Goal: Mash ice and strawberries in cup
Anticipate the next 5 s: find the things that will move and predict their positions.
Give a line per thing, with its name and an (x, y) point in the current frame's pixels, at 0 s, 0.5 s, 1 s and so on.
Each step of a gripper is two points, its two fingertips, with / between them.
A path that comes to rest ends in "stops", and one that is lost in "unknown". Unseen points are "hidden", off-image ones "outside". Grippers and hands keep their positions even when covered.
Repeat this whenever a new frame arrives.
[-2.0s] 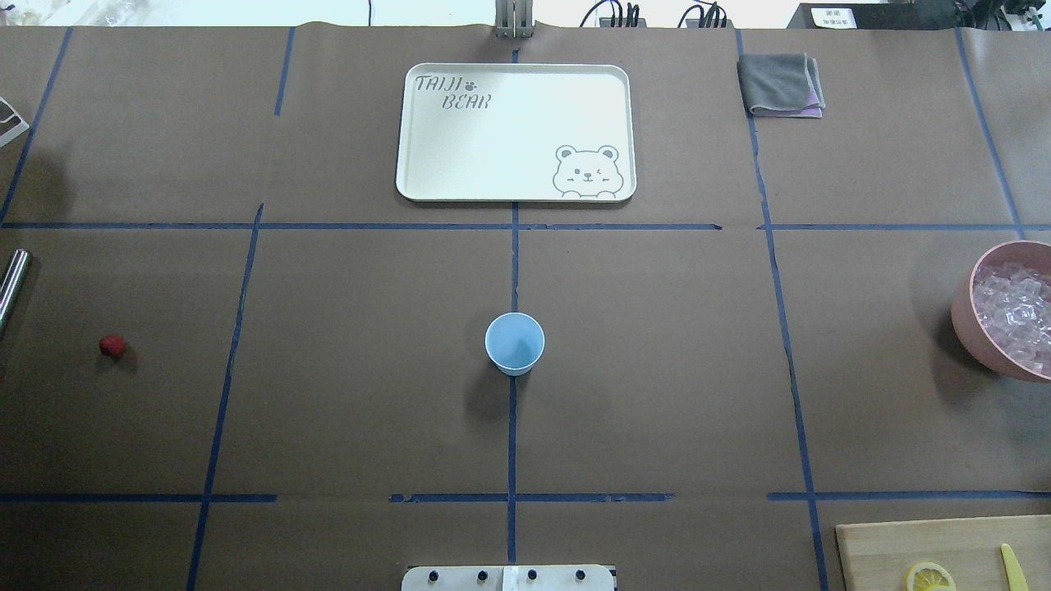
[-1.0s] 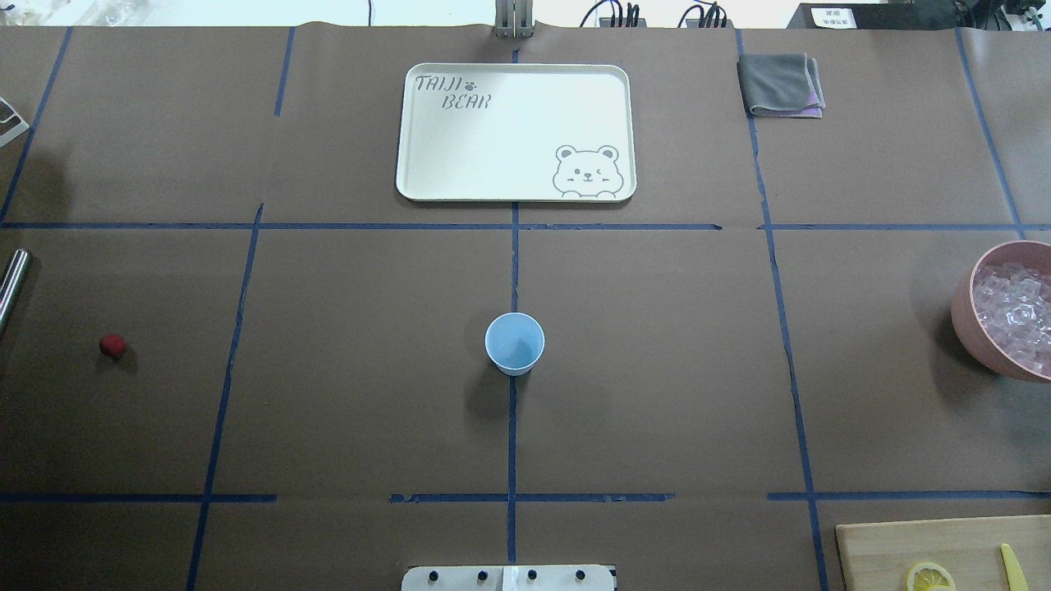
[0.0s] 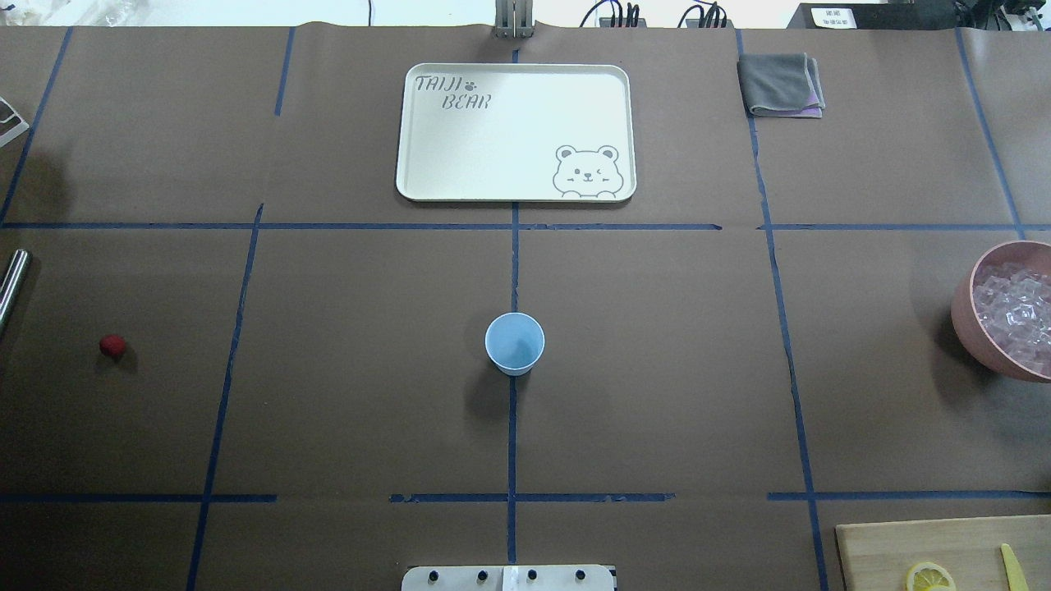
robot's right gripper: outside outside outside (1034, 263)/outside (1022, 278)/outside (1023, 285)/outside (1019, 289)/(1049, 275) (1018, 293)/(1047, 279) (1020, 296)/(1049, 282) stops

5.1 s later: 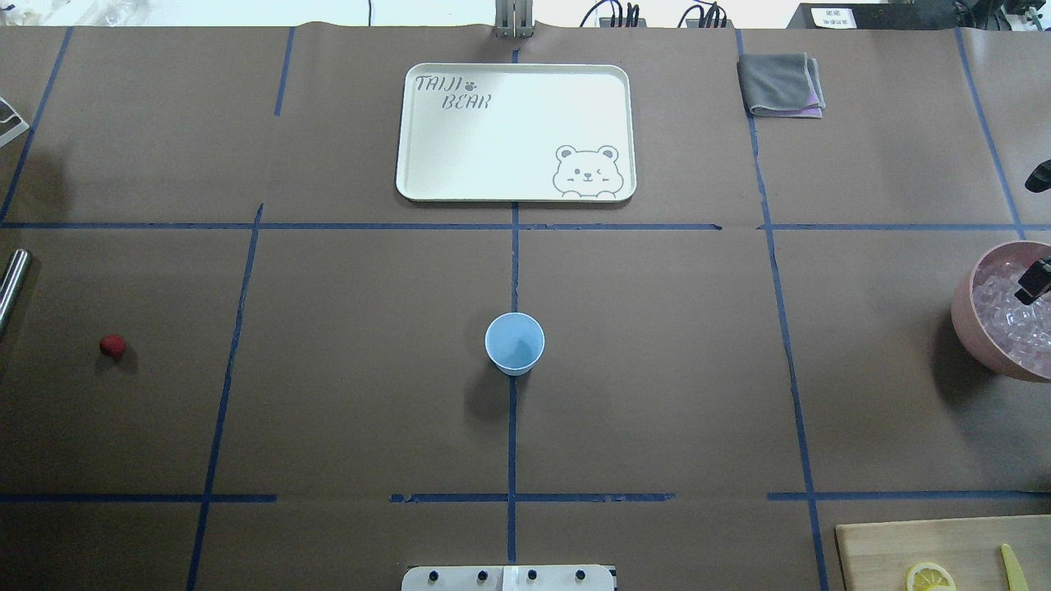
first clear ice cube: (1025, 294) (1025, 294) (1022, 290) (1037, 269) hidden (977, 181) (852, 188) (642, 259) (549, 322) (514, 334) (506, 337)
robot's right gripper: (1022, 301)/(1049, 288) (1022, 305)/(1049, 292) (1024, 302)/(1042, 294) (1033, 289)/(1046, 282) outside (1025, 208)/(1041, 203) (848, 195)/(866, 195) (643, 264)/(662, 265) (548, 332)/(567, 334) (504, 332)/(523, 335) (497, 332)/(516, 335)

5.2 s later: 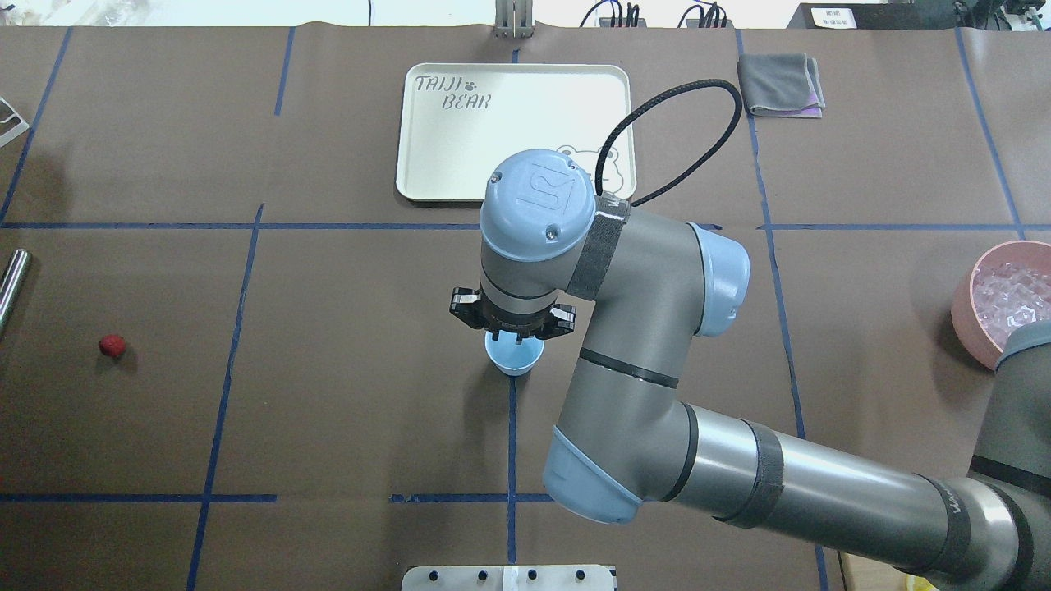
robot's right gripper: (498, 335)/(517, 338) (499, 342)/(517, 345) (499, 343)/(519, 346) (493, 341)/(524, 346) (496, 309)/(556, 319) (607, 241)/(680, 250) (807, 228)/(882, 224) (956, 250)/(1022, 223) (1018, 276)/outside (1016, 292)/(1049, 251) (1013, 301)/(1043, 263)

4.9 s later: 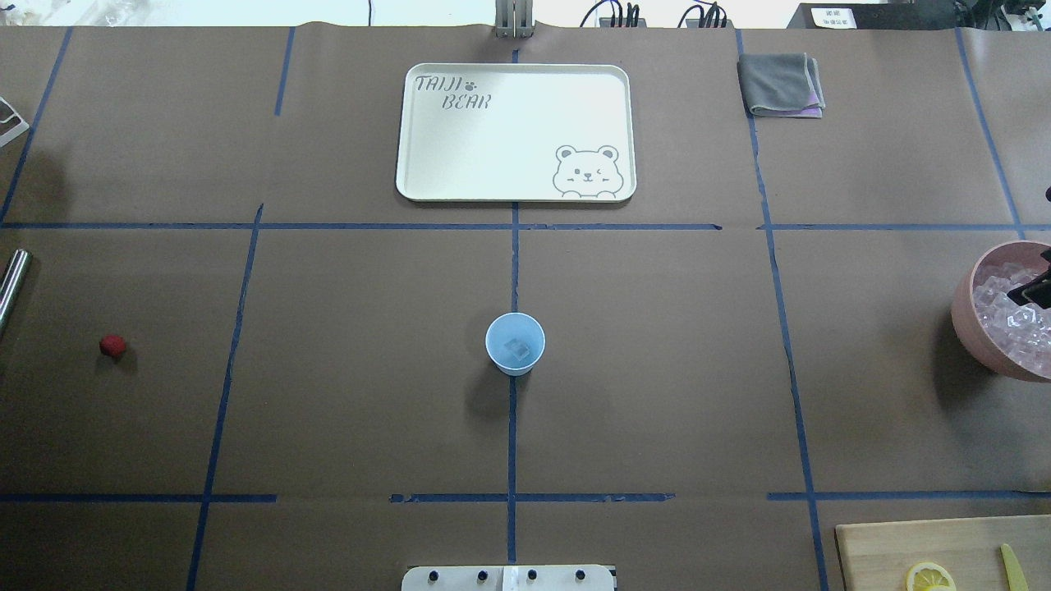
robot's right gripper: (1014, 299)/(1045, 261) (1005, 319)/(1030, 284) (1005, 330)/(1030, 296) (1002, 333)/(1025, 301) (1001, 334)/(1023, 305) (1003, 337)/(1023, 309) (1005, 337)/(1024, 311) (1007, 339)/(1026, 312) (1008, 338)/(1026, 314) (1009, 331)/(1017, 321) (1011, 314)/(1018, 304)

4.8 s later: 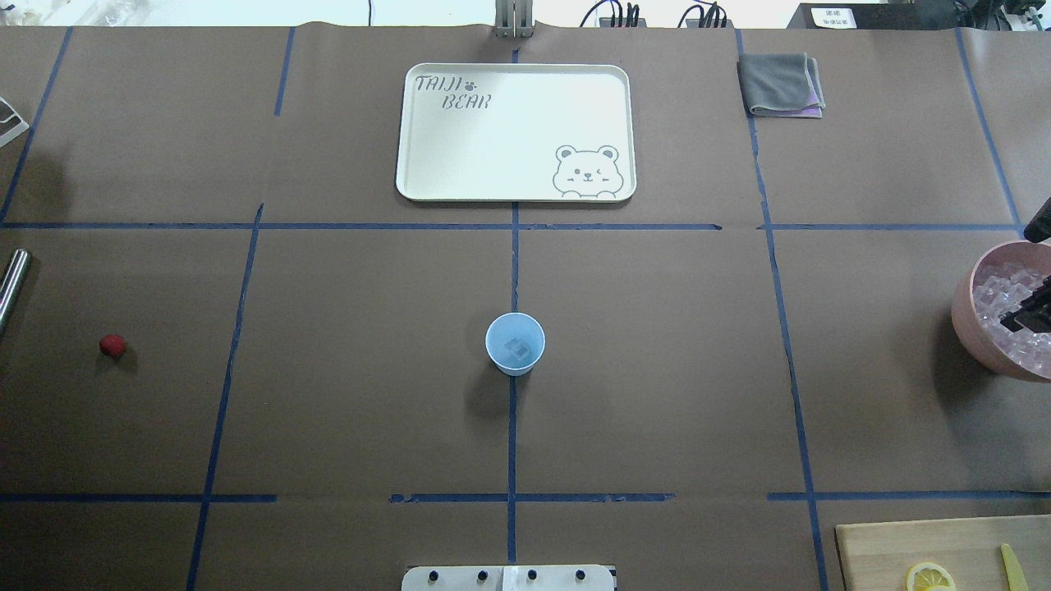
second clear ice cube: (1012, 312) (1016, 280) (931, 228) (788, 215) hidden hidden hidden hidden (511, 343) stops
robot's right gripper: (1007, 326)/(1015, 316) (1013, 294)/(1022, 284) (944, 229)/(956, 220) (751, 239)/(767, 235) (597, 319)/(615, 317) (513, 339)/(531, 337) (498, 338)/(516, 336) (500, 339)/(520, 337) (480, 334)/(542, 329) (547, 277)/(623, 277) (741, 227)/(821, 226)

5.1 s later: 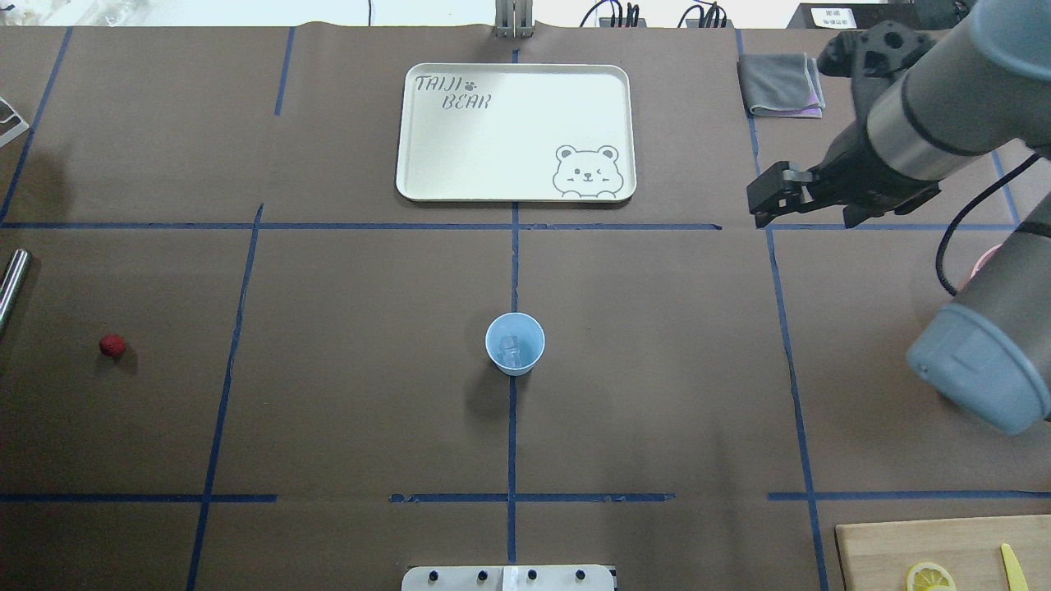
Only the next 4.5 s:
robot's left gripper: outside outside outside outside stops
robot's right gripper: (761, 222)/(841, 221) (932, 232)/(1009, 222) (1019, 277)/outside (1040, 306)/outside (1040, 313)/outside (1034, 320)/outside (1034, 322)/outside (1034, 326)/outside (1033, 329)/outside (1039, 324)/outside

